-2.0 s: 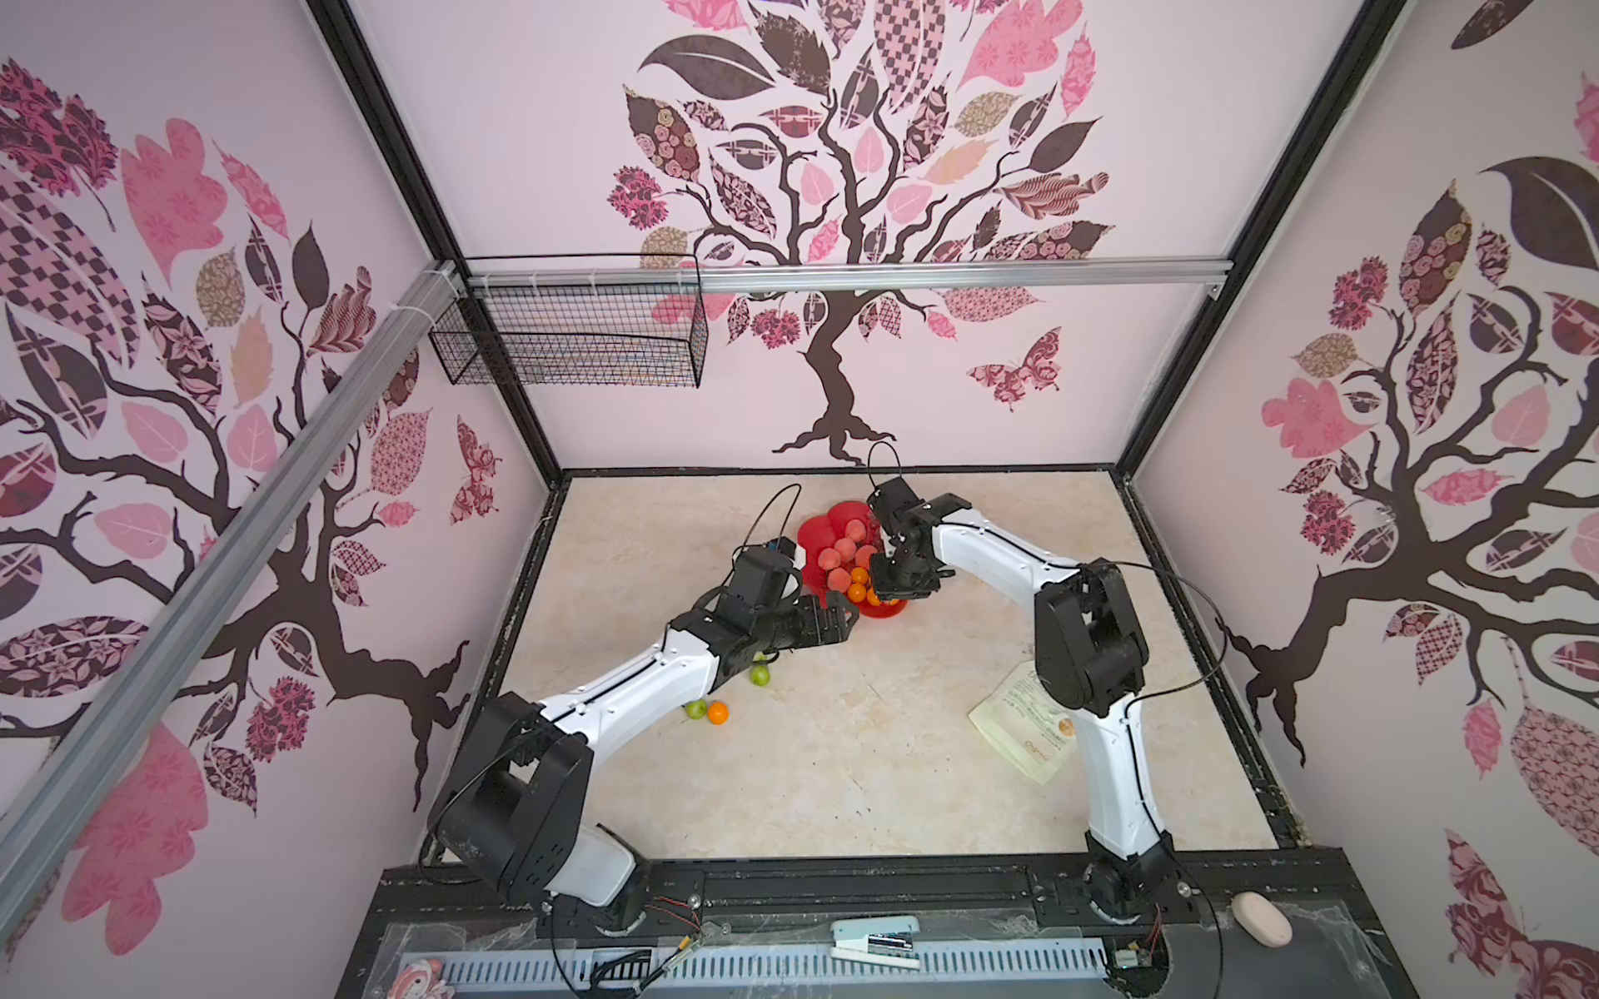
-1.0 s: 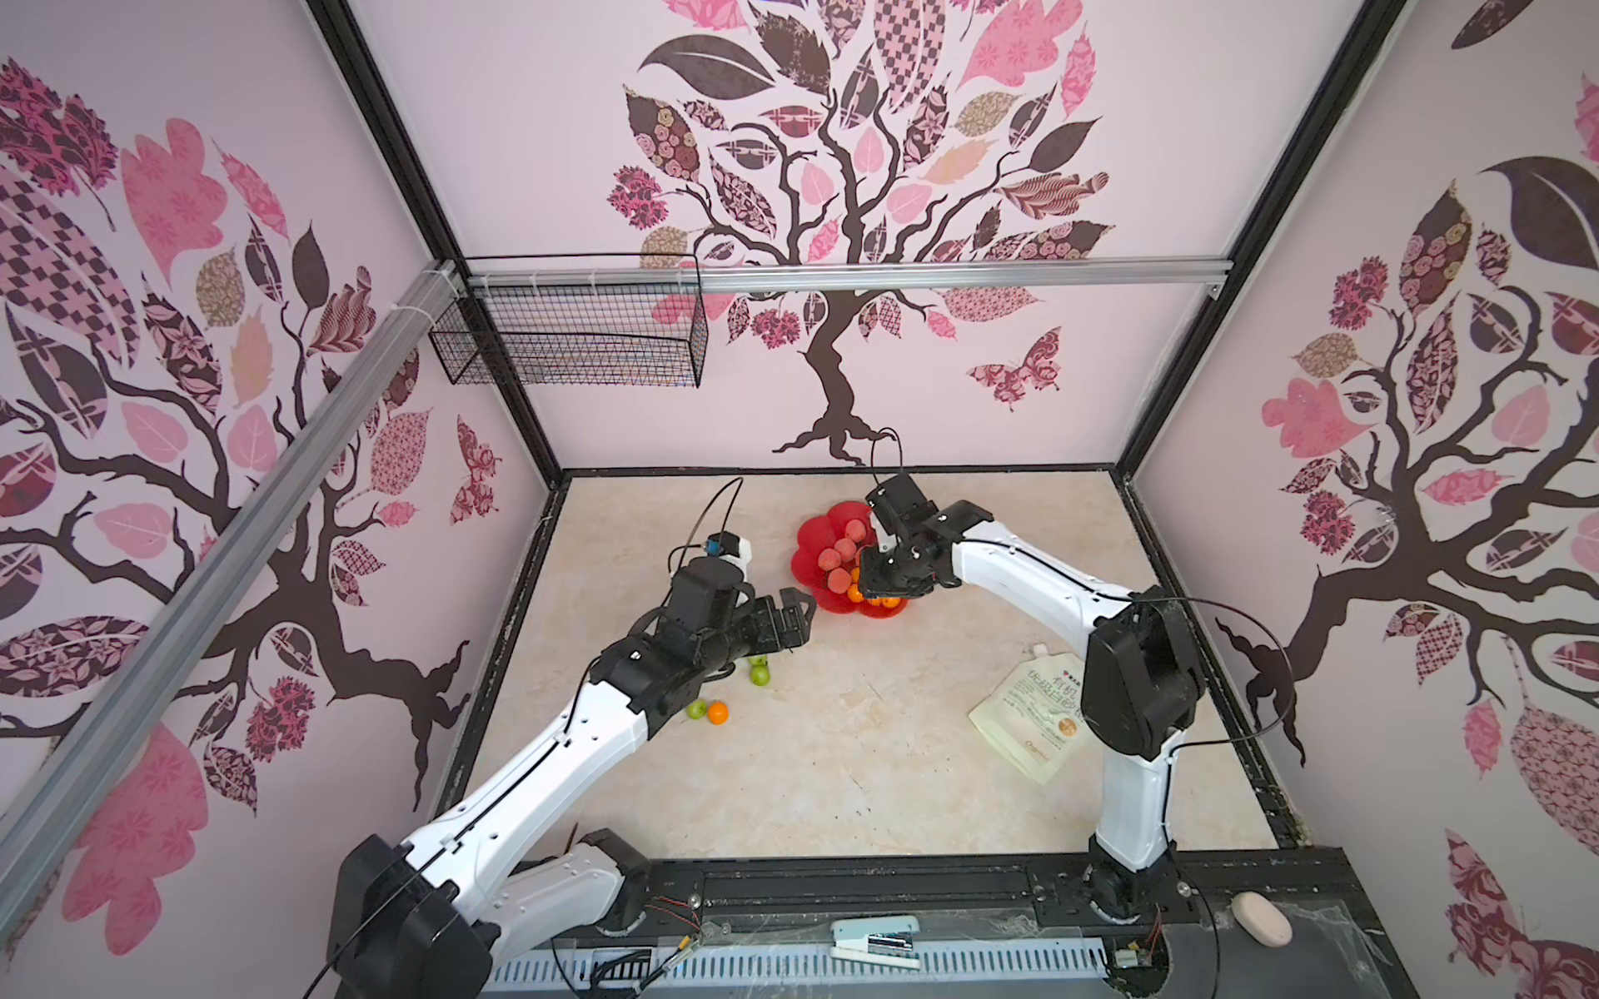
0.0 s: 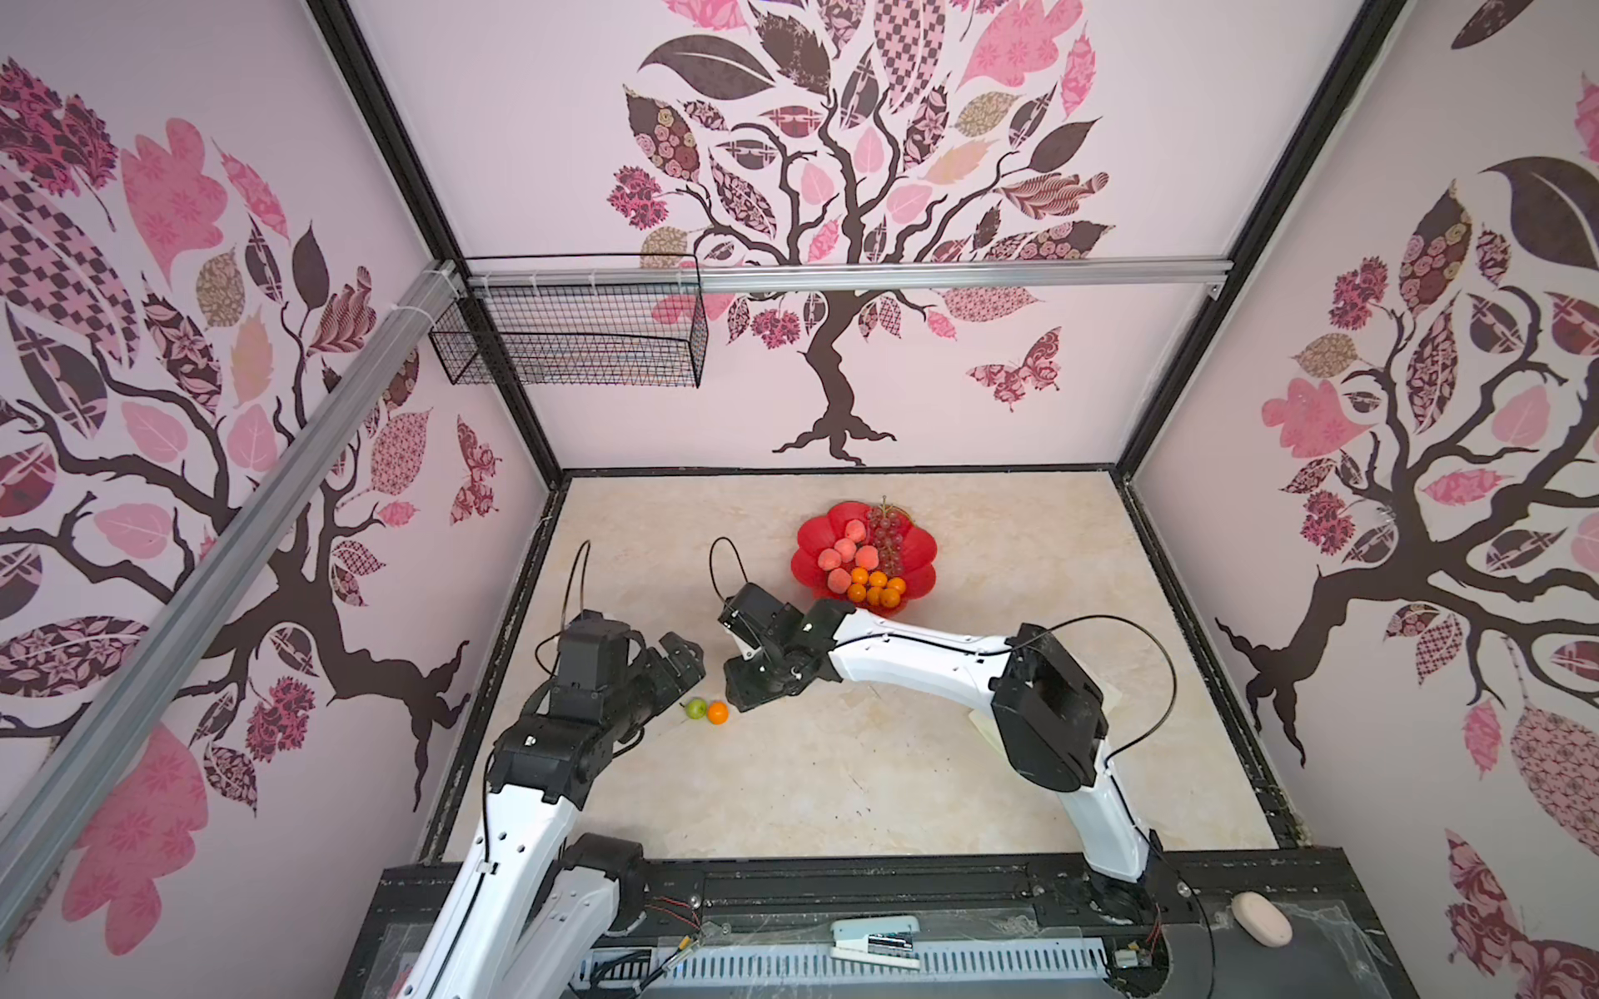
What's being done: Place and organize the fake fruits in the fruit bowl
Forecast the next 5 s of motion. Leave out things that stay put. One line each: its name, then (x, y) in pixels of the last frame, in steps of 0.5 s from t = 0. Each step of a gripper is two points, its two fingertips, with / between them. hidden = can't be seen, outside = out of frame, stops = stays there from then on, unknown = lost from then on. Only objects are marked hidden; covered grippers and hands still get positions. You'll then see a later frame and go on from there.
robot's left gripper: (648, 694)/(699, 651) (640, 700)/(682, 650) (642, 700)/(686, 653) (645, 701)/(688, 653) (645, 701)/(688, 654) (645, 701)/(689, 654) (659, 681)/(703, 641) (713, 670)/(762, 642) (770, 640)/(824, 623) (783, 635)/(837, 621) (782, 634)/(836, 619)
robot's right gripper: (728, 696)/(751, 688) (710, 714)/(733, 705) (705, 715)/(728, 706) (708, 717)/(730, 709) (708, 717)/(730, 709) (710, 714)/(729, 707) (741, 695)/(760, 689) (826, 636)/(845, 635) (859, 598)/(878, 598) (862, 593)/(881, 592) (861, 607)/(883, 606)

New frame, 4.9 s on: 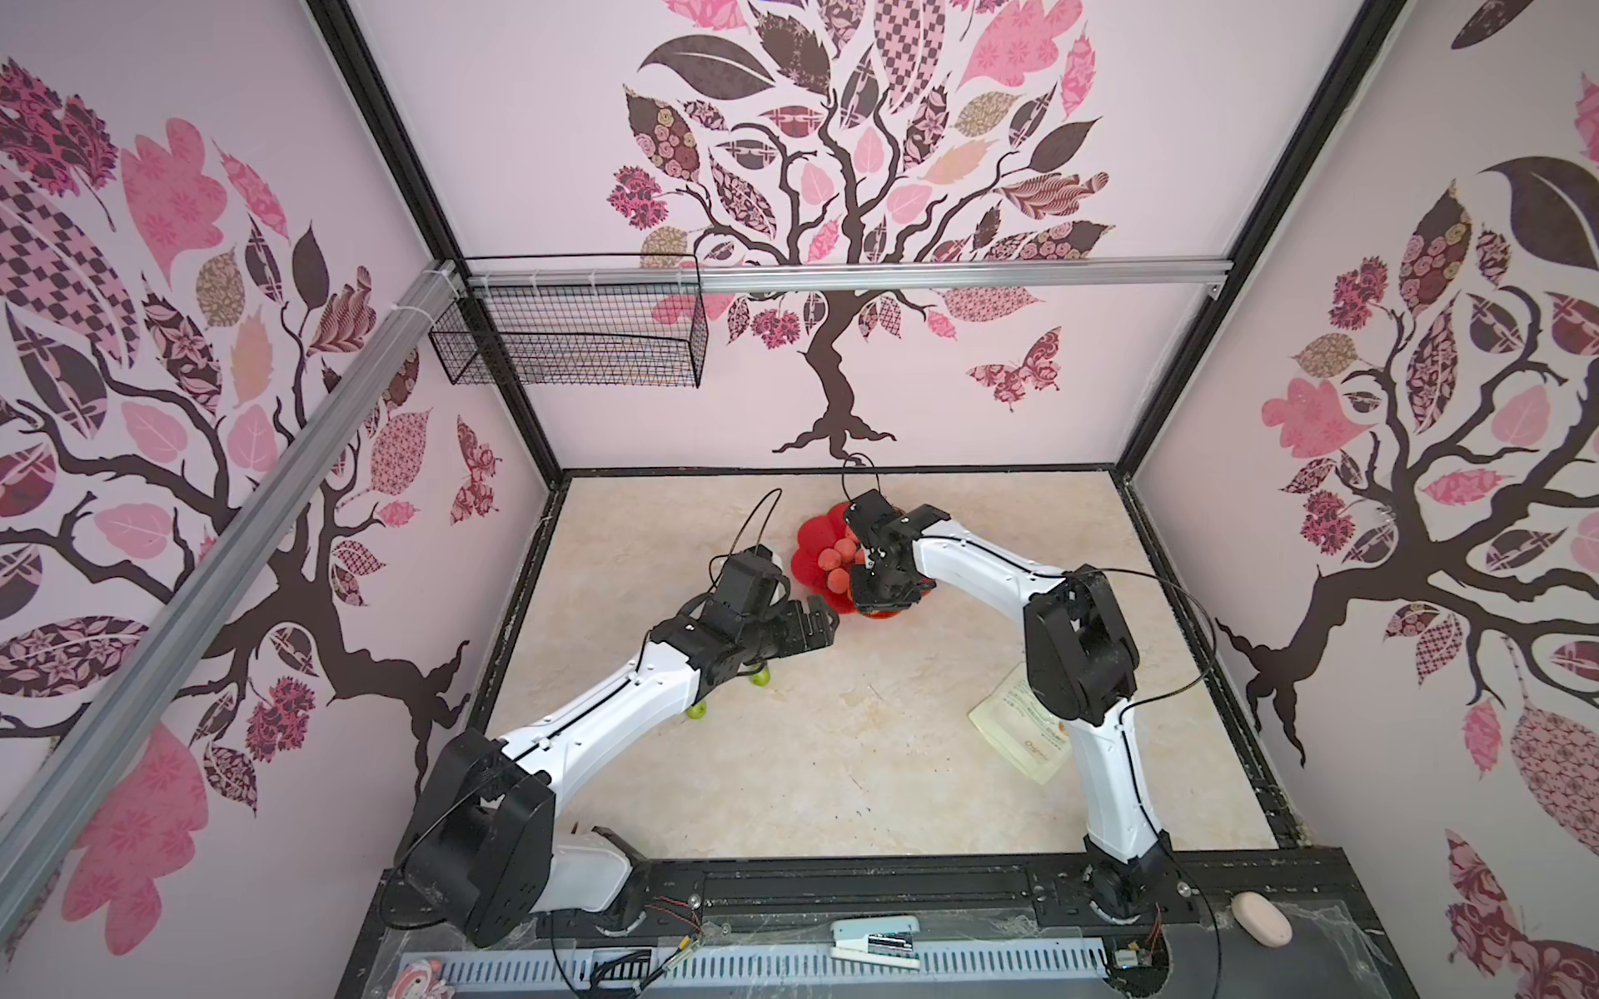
robot's left gripper: (782, 634)/(836, 619) (780, 632)/(835, 617) (775, 620)/(829, 604) (731, 634)/(782, 609) (685, 656)/(732, 622) (663, 669)/(702, 627) (667, 672)/(705, 630) (669, 671)/(707, 629) (675, 667)/(712, 626) (687, 666)/(724, 626) (717, 664)/(757, 629)
robot's right gripper: (862, 606)/(882, 605) (860, 605)/(884, 603) (866, 595)/(892, 595) (822, 625)/(848, 622) (772, 650)/(797, 644) (746, 669)/(772, 662) (747, 683)/(772, 675) (751, 684)/(773, 677) (752, 686)/(772, 679) (758, 672)/(778, 667) (803, 641)/(823, 639)

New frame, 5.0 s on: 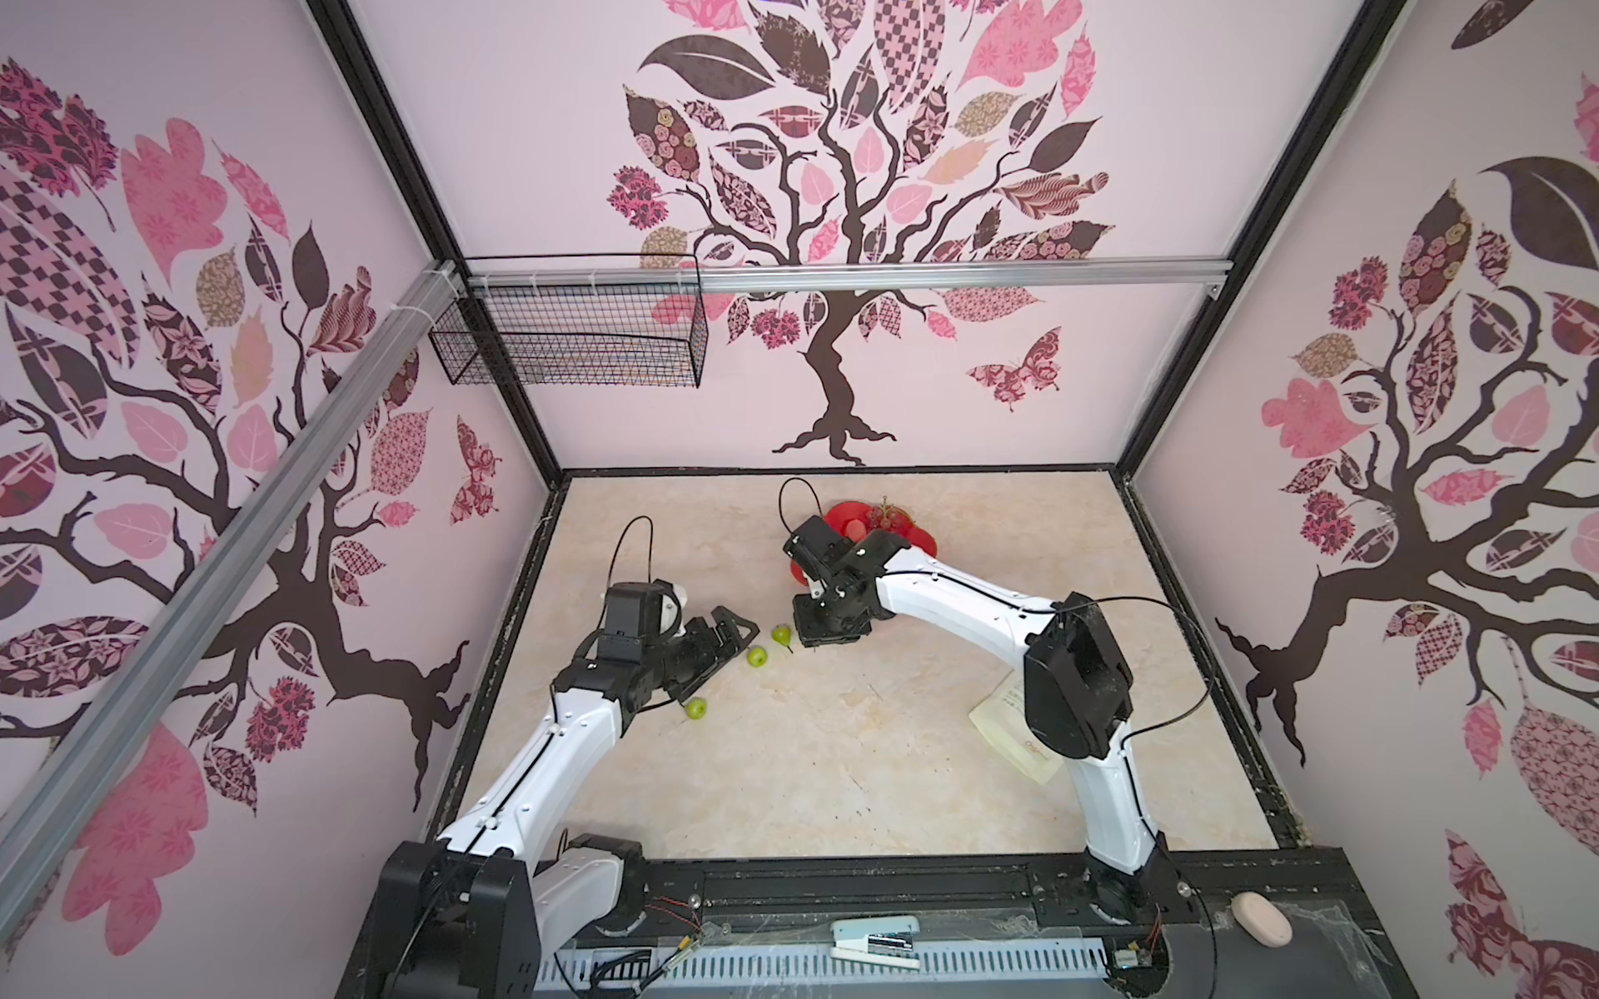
robot's left gripper: (717, 664)/(757, 629) (758, 653)/(803, 625) (778, 641)/(824, 616) (776, 642)/(823, 617) (773, 645)/(821, 621) (757, 638)/(808, 616) (704, 653)/(753, 624) (700, 653)/(744, 620) (693, 646)/(732, 609) stops
robot's right gripper: (803, 641)/(823, 639) (842, 613)/(862, 612) (850, 593)/(869, 593) (831, 600)/(850, 601) (826, 605)/(847, 607) (830, 594)/(851, 595) (791, 611)/(813, 607) (771, 623)/(793, 618) (769, 632)/(790, 627) stops

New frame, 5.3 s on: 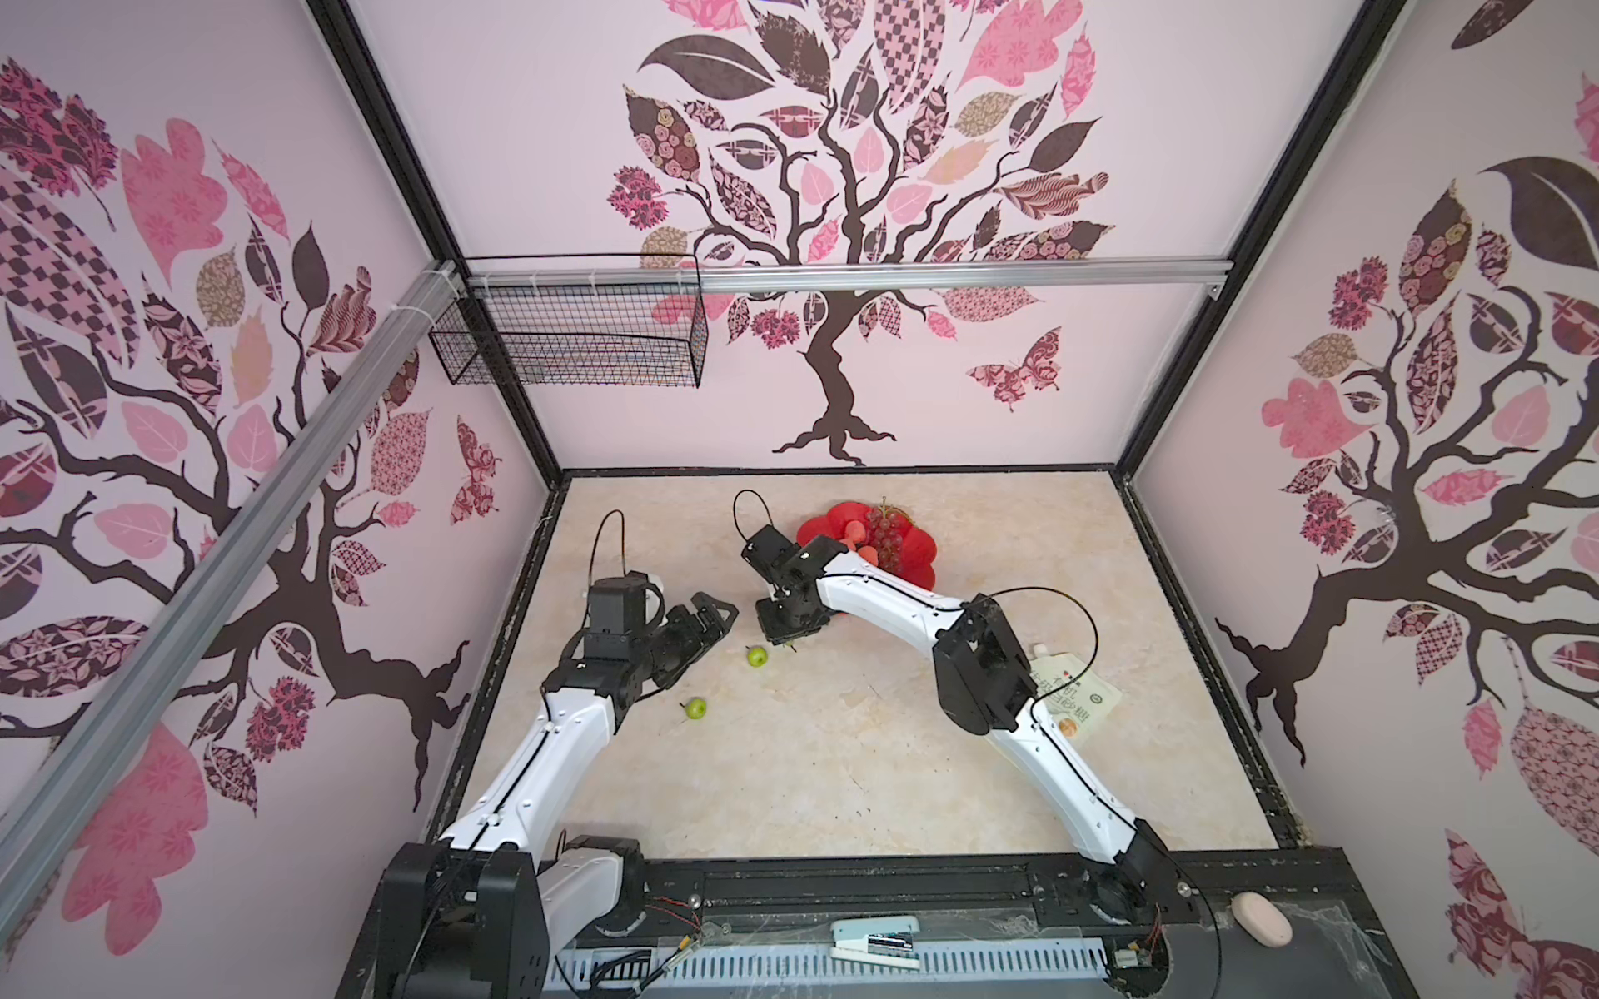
small green pear: (784, 634) hidden hidden hidden hidden hidden (852, 599) hidden hidden hidden hidden
robot's left gripper: (697, 648)/(735, 611) (702, 636)/(743, 603) (739, 612)/(786, 588) (770, 621)/(818, 603) (774, 623)/(821, 605) (776, 622)/(822, 604) (733, 607)/(783, 589) (681, 644)/(728, 613) (665, 672)/(702, 631) stops
robot's right gripper: (773, 637)/(791, 632) (776, 622)/(793, 618) (824, 589)/(842, 587) (838, 592)/(856, 590) (837, 601)/(857, 598) (838, 599)/(860, 596) (815, 584)/(839, 579) (746, 622)/(770, 614) (744, 653)/(769, 646) stops

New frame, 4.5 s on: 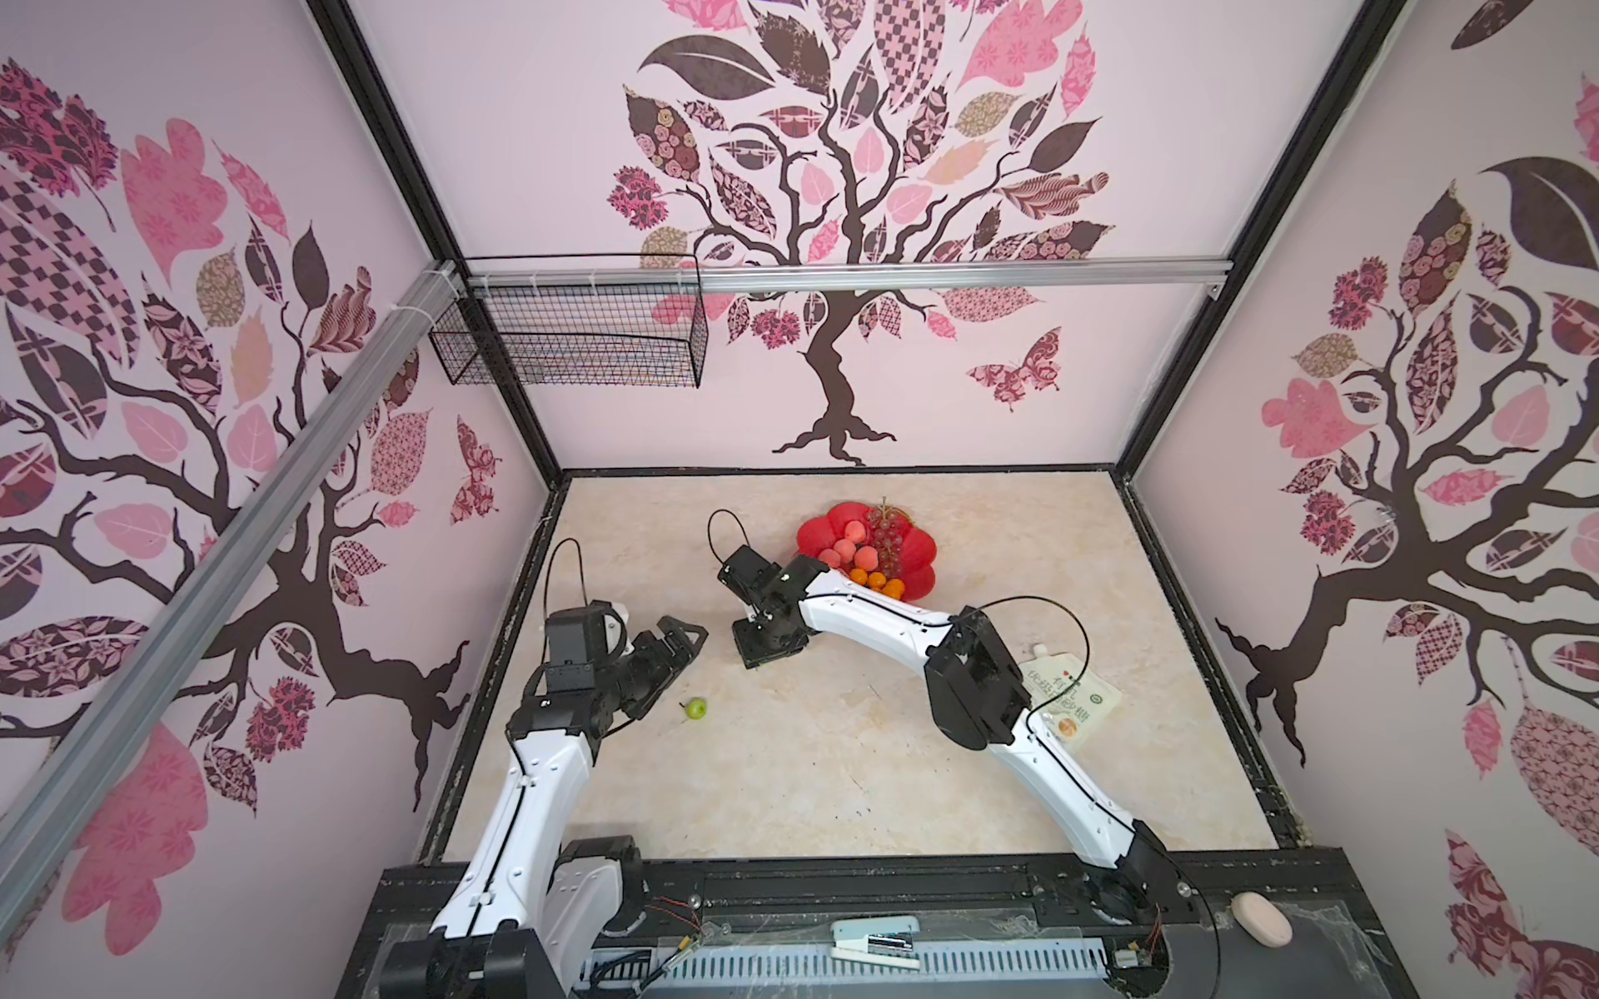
robot's left gripper: (669, 675)/(705, 633) (669, 675)/(705, 633) (669, 675)/(705, 633) (682, 673)/(717, 633) (709, 657)/(748, 622) (734, 642)/(775, 611) (737, 627)/(778, 597) (737, 627)/(778, 597) (734, 628)/(776, 598) (674, 638)/(722, 604) (607, 703)/(654, 651)
robot's right gripper: (744, 661)/(769, 653) (748, 661)/(770, 654) (752, 660)/(770, 654) (758, 655)/(776, 649) (790, 615)/(808, 610) (816, 600)/(834, 597) (816, 576)/(834, 574) (815, 586)/(836, 584) (816, 587)/(839, 583) (805, 577)/(829, 574) (719, 651)/(744, 642)

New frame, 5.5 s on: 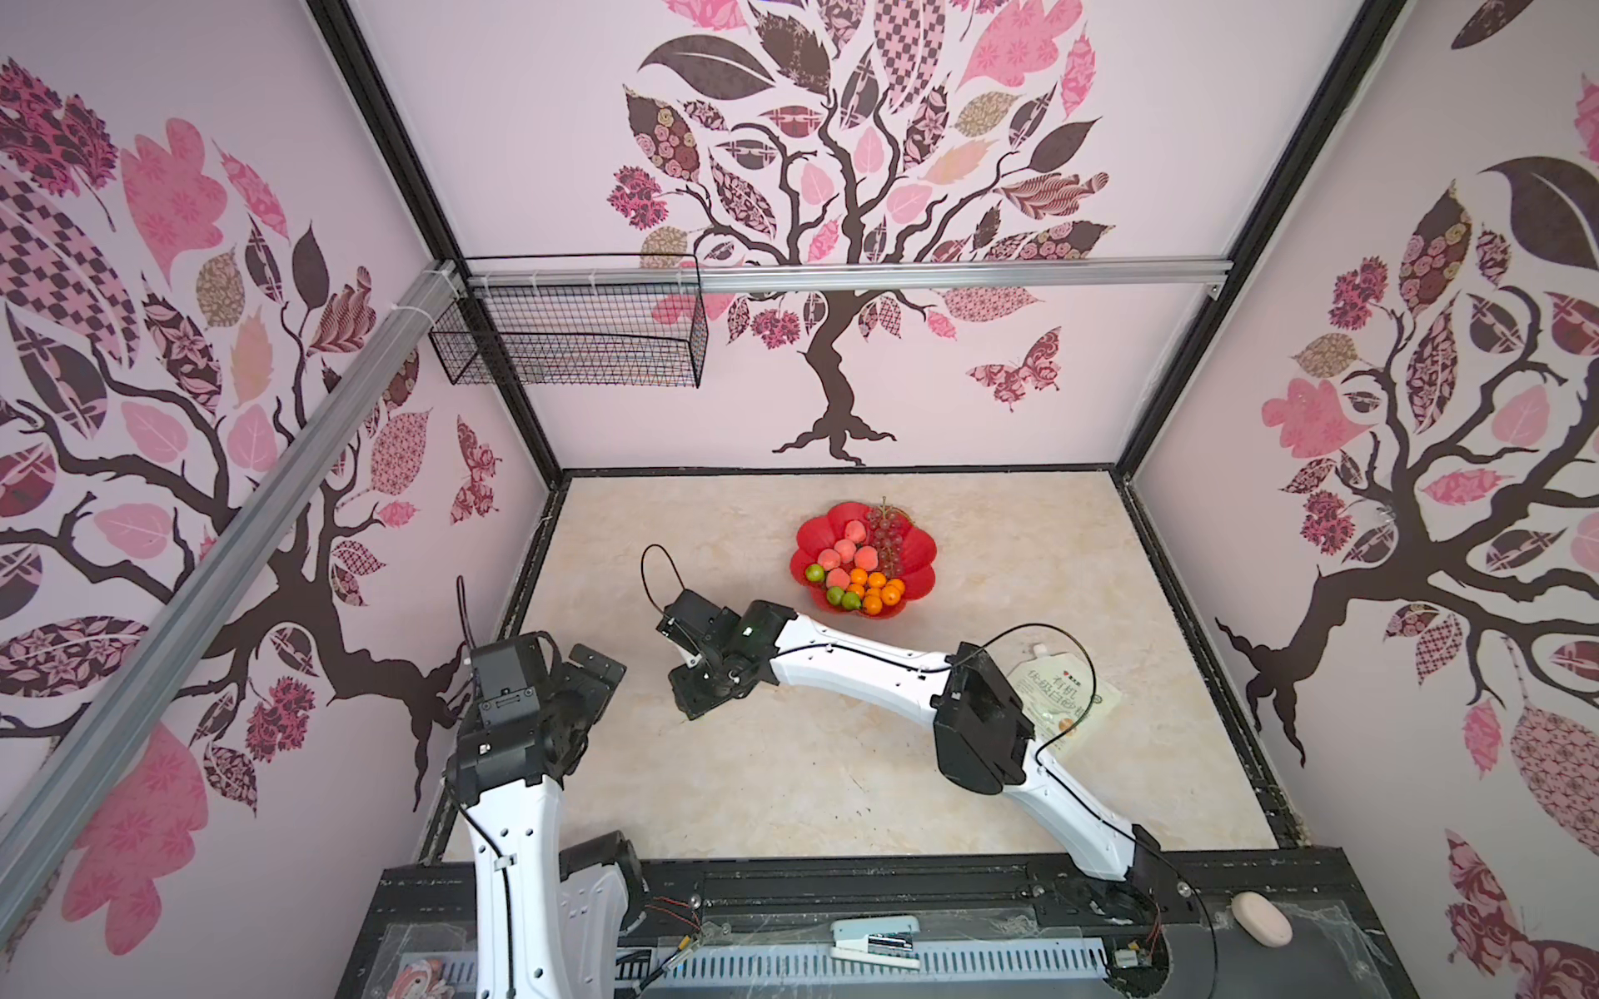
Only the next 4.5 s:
robot's left gripper: (578, 729)/(612, 663) (595, 722)/(624, 657) (599, 716)/(626, 652) (600, 716)/(628, 652) (605, 713)/(635, 652) (651, 681)/(688, 631) (713, 639)/(760, 605) (740, 628)/(789, 598) stops
robot's right gripper: (679, 703)/(703, 691) (682, 710)/(705, 697) (684, 714)/(706, 701) (687, 713)/(705, 702) (695, 700)/(711, 691) (740, 638)/(757, 632) (802, 596)/(819, 594) (817, 581)/(834, 581) stops

